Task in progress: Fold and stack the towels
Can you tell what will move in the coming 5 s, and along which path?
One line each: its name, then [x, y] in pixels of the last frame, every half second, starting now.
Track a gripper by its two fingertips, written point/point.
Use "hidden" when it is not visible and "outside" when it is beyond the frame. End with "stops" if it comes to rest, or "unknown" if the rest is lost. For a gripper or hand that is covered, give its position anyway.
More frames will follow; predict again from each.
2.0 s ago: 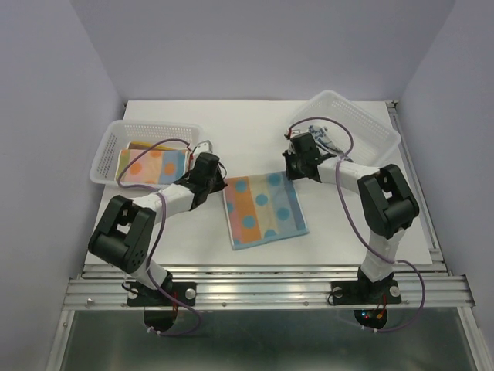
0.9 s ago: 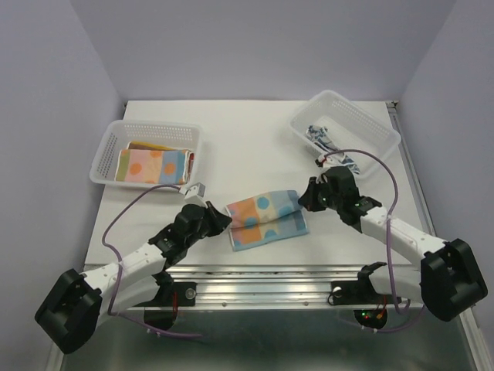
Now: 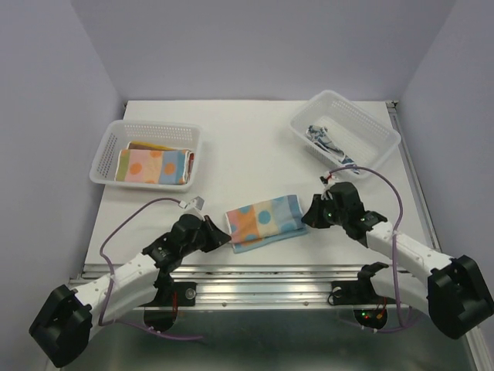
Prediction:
striped towel with blue dots: [266, 223] [266, 223] [266, 223] [266, 223] [273, 221] [257, 208] [211, 175] [183, 160] [172, 160] [159, 164] [155, 163]
robot's left gripper: [229, 237]/[229, 237] [218, 240]/[236, 234] [215, 229]/[236, 220] [226, 227]/[242, 221] [244, 223]/[244, 223] [231, 199]/[231, 199] [186, 153]/[186, 153] [153, 139]/[153, 139] [142, 143]/[142, 143] [131, 148]/[131, 148] [124, 144]/[127, 146]
robot's right gripper: [301, 220]/[302, 220] [294, 221]/[313, 221] [299, 221]/[321, 223] [304, 222]/[328, 224] [305, 216]/[329, 219] [307, 213]/[330, 216] [306, 214]/[329, 217] [306, 215]/[329, 218] [307, 215]/[329, 217] [311, 208]/[334, 211] [310, 209]/[333, 212]

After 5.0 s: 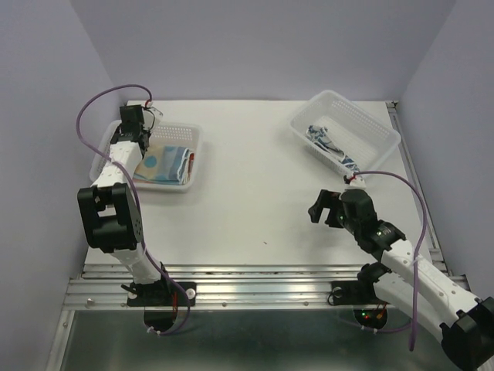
blue and white patterned towel: [330, 148] [330, 148] [330, 148] [330, 148] [331, 145] [336, 135] [295, 143] [255, 171] [273, 197] [268, 185] [259, 168]
robot's left gripper: [124, 144]/[127, 146] [110, 118]/[136, 130] [172, 86]/[201, 92] [209, 160]/[233, 163] [206, 157]/[230, 158] [205, 157]/[229, 158] [195, 164]/[218, 161] [172, 184]/[193, 171] [183, 186]/[205, 174] [193, 187]/[215, 176] [192, 188]/[214, 178]
robot's right gripper: [310, 209]/[333, 212] [310, 209]/[333, 212] [310, 200]/[333, 204] [315, 138]/[340, 147] [324, 148]/[340, 152] [340, 120]/[340, 120] [283, 104]/[283, 104] [285, 151]/[285, 151] [320, 193]/[321, 193] [286, 147]/[286, 147] [258, 145]/[280, 145]

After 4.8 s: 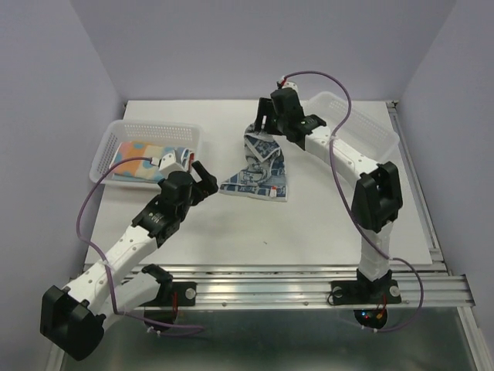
blue and white patterned towel: [260, 169] [257, 166] [257, 166] [257, 167] [265, 174] [272, 181] [272, 182] [272, 183] [271, 180] [268, 181] [267, 200]
robot's left gripper: [192, 188]/[214, 178] [193, 189]/[215, 179] [194, 191]/[216, 181] [197, 193]/[219, 184] [210, 210]/[233, 204] [219, 214]/[237, 211] [232, 207]/[241, 207] [243, 210]/[243, 210] [249, 173]/[249, 173] [223, 145]/[223, 145] [219, 166]/[219, 166]
robot's right gripper: [257, 124]/[276, 126] [268, 182]/[289, 182] [279, 198]/[293, 200] [285, 200]/[285, 200] [300, 209]/[300, 209] [301, 213]/[301, 213] [301, 213]/[301, 213] [299, 205]/[299, 205] [306, 156]/[306, 156] [331, 119]/[331, 119] [337, 149]/[337, 149]

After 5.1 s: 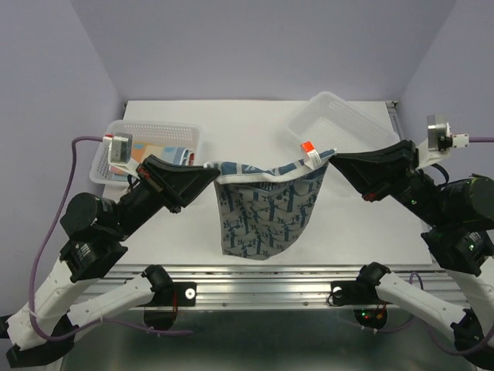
blue and white patterned towel: [266, 202] [245, 193] [240, 177] [242, 171] [245, 168] [246, 168] [246, 178] [246, 182] stops
robot's left gripper: [222, 166]/[222, 166] [223, 139]/[223, 139] [215, 125]/[215, 125] [220, 118]/[220, 118] [218, 112]/[218, 112] [218, 133]/[218, 133] [216, 162]/[216, 162] [219, 181]/[219, 181] [216, 197]/[216, 197] [217, 199]/[217, 199] [214, 208]/[217, 206]
robot's right gripper: [330, 149]/[330, 149] [301, 134]/[301, 134] [294, 125]/[294, 125] [291, 98]/[291, 98] [287, 96]/[287, 96] [287, 128]/[287, 128] [281, 171]/[281, 171] [280, 189]/[280, 189] [281, 204]/[281, 204] [281, 208]/[281, 208] [282, 211]/[283, 211]

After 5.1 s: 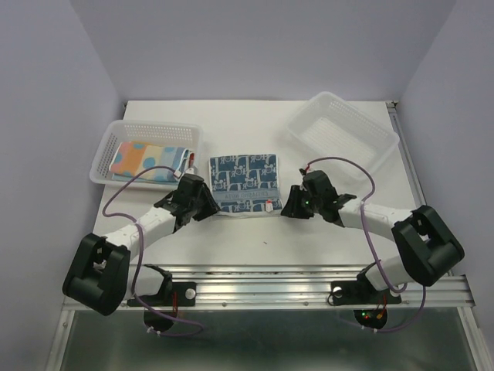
blue and white patterned towel: [245, 186] [245, 186] [245, 186] [246, 186] [246, 186] [246, 185] [255, 179] [256, 178] [256, 178] [255, 183] [255, 189]
robot's left gripper: [212, 212]/[220, 208] [207, 210]/[227, 202] [212, 165]/[235, 158] [214, 156]/[237, 151] [209, 155]/[232, 149] [210, 156]/[232, 150] [215, 155]/[235, 150] [223, 146]/[237, 142] [230, 148]/[230, 148] [227, 150]/[227, 150] [222, 168]/[222, 168]
robot's right gripper: [280, 213]/[285, 214] [272, 208]/[291, 209] [261, 167]/[282, 167] [268, 158]/[283, 157] [274, 157]/[283, 157] [273, 152]/[273, 152] [287, 151]/[287, 151] [290, 151]/[290, 151] [289, 151]/[289, 151] [288, 152]/[288, 152] [287, 174]/[287, 174]

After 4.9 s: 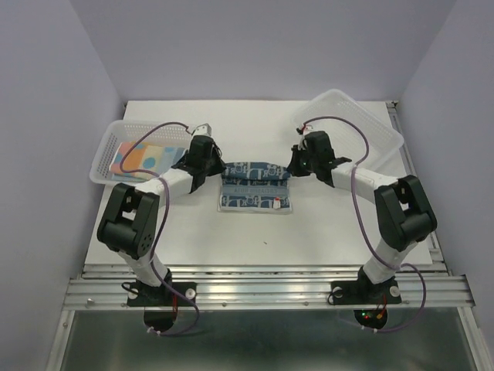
blue and white patterned towel: [255, 188] [255, 194] [255, 197] [255, 197] [255, 197] [257, 201] [258, 202] [259, 201] [267, 201] [252, 194] [222, 182]
robot's left gripper: [223, 164]/[223, 164] [222, 181]/[222, 181] [218, 198]/[225, 196] [208, 204]/[227, 196] [211, 196]/[231, 188] [212, 200]/[230, 193] [215, 207]/[229, 201] [227, 201]/[239, 198] [241, 199]/[241, 199] [229, 181]/[229, 181] [193, 155]/[193, 155]
robot's right gripper: [288, 169]/[288, 169] [284, 185]/[284, 185] [287, 200]/[289, 200] [281, 205]/[299, 205] [258, 187]/[277, 185] [254, 213]/[272, 208] [257, 213]/[275, 209] [257, 212]/[276, 208] [265, 204]/[284, 200] [286, 193]/[306, 194] [294, 190]/[315, 192]

